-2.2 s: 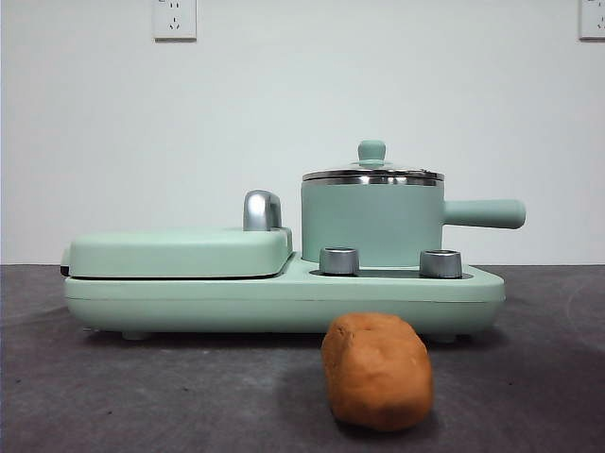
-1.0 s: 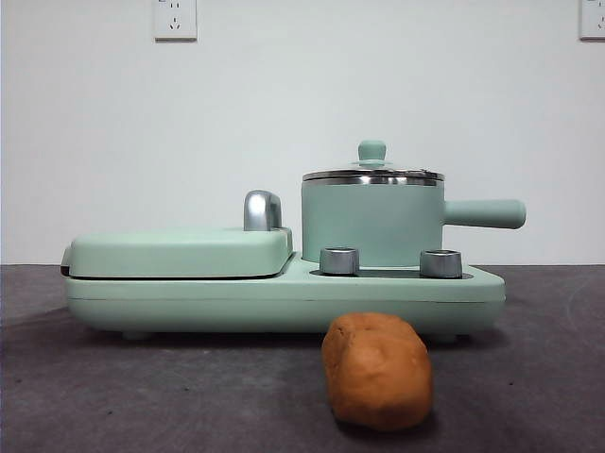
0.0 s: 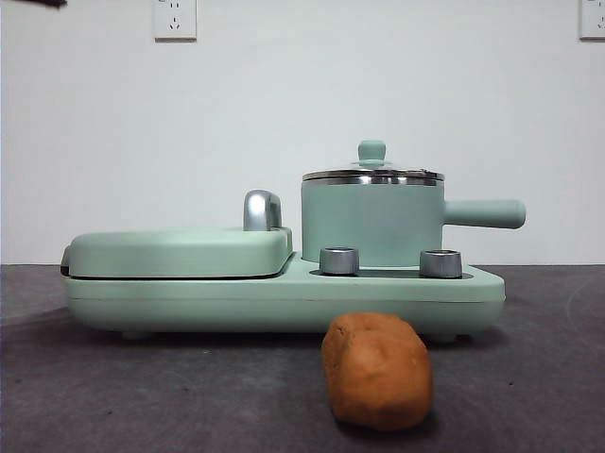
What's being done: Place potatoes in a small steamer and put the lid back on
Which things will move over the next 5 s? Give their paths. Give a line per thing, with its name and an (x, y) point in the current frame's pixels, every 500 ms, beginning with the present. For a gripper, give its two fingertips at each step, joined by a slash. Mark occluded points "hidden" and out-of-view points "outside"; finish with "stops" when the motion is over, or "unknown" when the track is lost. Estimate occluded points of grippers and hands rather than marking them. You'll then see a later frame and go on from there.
glass lid with green knob: (372, 164) (372, 164) (372, 164) (372, 164) (372, 164) (372, 164) (372, 164) (372, 164) (371, 160) (346, 122) (288, 73)
left gripper: (65, 5)/(95, 0) (115, 35)/(149, 0) (234, 42)/(282, 5) (316, 82)/(374, 41) (348, 127)/(405, 109) (351, 146)/(407, 134) (351, 156)/(403, 146) (357, 160)/(392, 155) (358, 153)/(384, 148) (331, 110)/(359, 105) (274, 56)/(303, 53)

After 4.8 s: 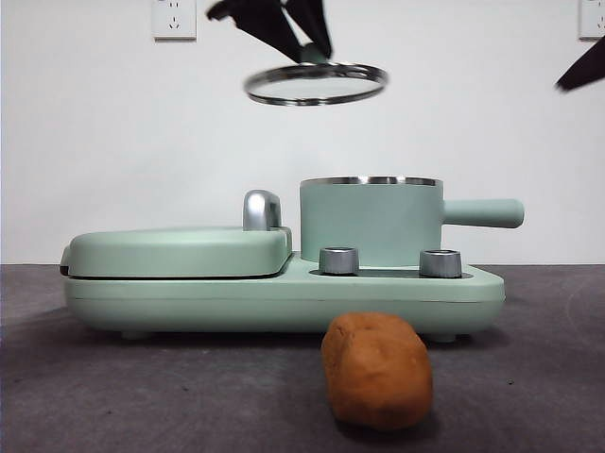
glass lid with green knob: (316, 78) (256, 67) (228, 73) (213, 77) (204, 79) (195, 81) (195, 83) (195, 83) (196, 83) (200, 86) (238, 79)
orange-brown potato: (377, 372) (377, 372) (377, 372) (373, 375) (359, 279) (357, 123) (357, 167) hidden hidden hidden hidden
left gripper: (301, 62)/(330, 58) (241, 48)/(271, 47) (215, 56)/(243, 56) (201, 60)/(229, 60) (192, 62)/(220, 62) (183, 64)/(212, 64) (183, 66)/(212, 66) (183, 66)/(213, 67) (183, 66)/(213, 67) (190, 67)/(218, 69) (225, 58)/(254, 61)
right gripper: (558, 89)/(603, 179) (346, 155)/(462, 214) (315, 301)/(441, 327) (319, 370)/(423, 365) (321, 279)/(395, 261) (331, 124)/(389, 122) (336, 167)/(381, 166) (358, 192)/(388, 191) (353, 195)/(398, 195) (382, 90)/(435, 106) (444, 0)/(502, 17)

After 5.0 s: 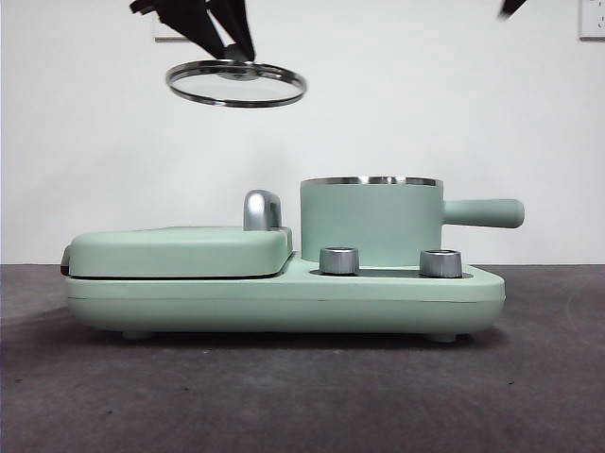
glass lid with green knob: (236, 79) (278, 70) (329, 52) (353, 87) (374, 127) (367, 156) (369, 160) stops
left gripper: (223, 59)/(252, 61) (263, 48)/(295, 49) (309, 26)/(345, 25) (335, 65)/(367, 63) (360, 114)/(388, 109) (354, 144)/(380, 142) (356, 150)/(384, 148) (359, 157)/(387, 155) (358, 157)/(386, 155) (348, 158)/(394, 151) (284, 64)/(341, 56)

